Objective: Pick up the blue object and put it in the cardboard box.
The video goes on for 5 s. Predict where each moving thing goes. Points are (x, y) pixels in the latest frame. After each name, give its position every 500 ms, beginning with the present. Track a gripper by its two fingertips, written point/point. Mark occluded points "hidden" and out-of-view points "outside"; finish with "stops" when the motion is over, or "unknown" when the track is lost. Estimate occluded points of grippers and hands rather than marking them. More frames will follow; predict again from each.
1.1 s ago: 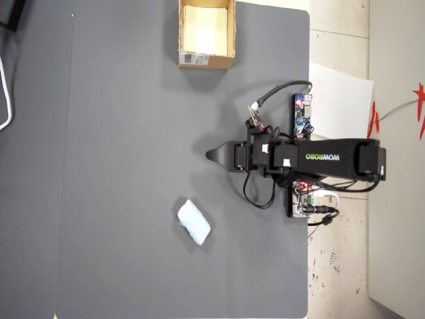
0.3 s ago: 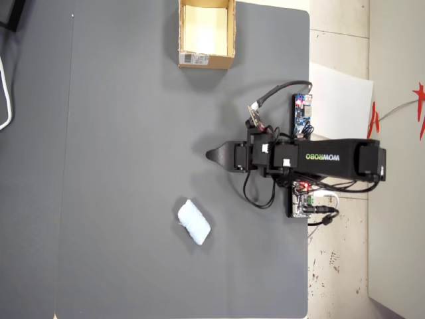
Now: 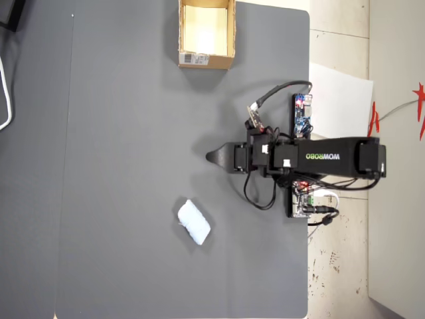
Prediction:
light blue sponge: (194, 222) (194, 222) (194, 222) (194, 222) (194, 222) (194, 221) (190, 205) (198, 152) (211, 82) (208, 57) (200, 43)
black robot gripper: (206, 157)/(209, 157) (207, 176)/(211, 172) (212, 194)/(220, 176) (214, 211)/(222, 189) (205, 221)/(213, 201) (195, 231)/(204, 214) (186, 222)/(198, 204) (193, 161)/(203, 157) (205, 75)/(211, 95) (201, 52)/(208, 77) (194, 44)/(202, 70)

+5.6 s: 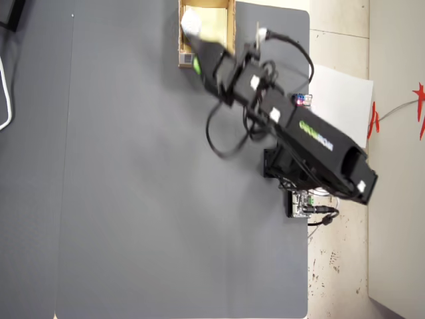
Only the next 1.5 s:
black robot gripper: (185, 35)/(195, 62) (193, 78)/(201, 95) (202, 121)/(206, 128) (207, 148)/(209, 148)

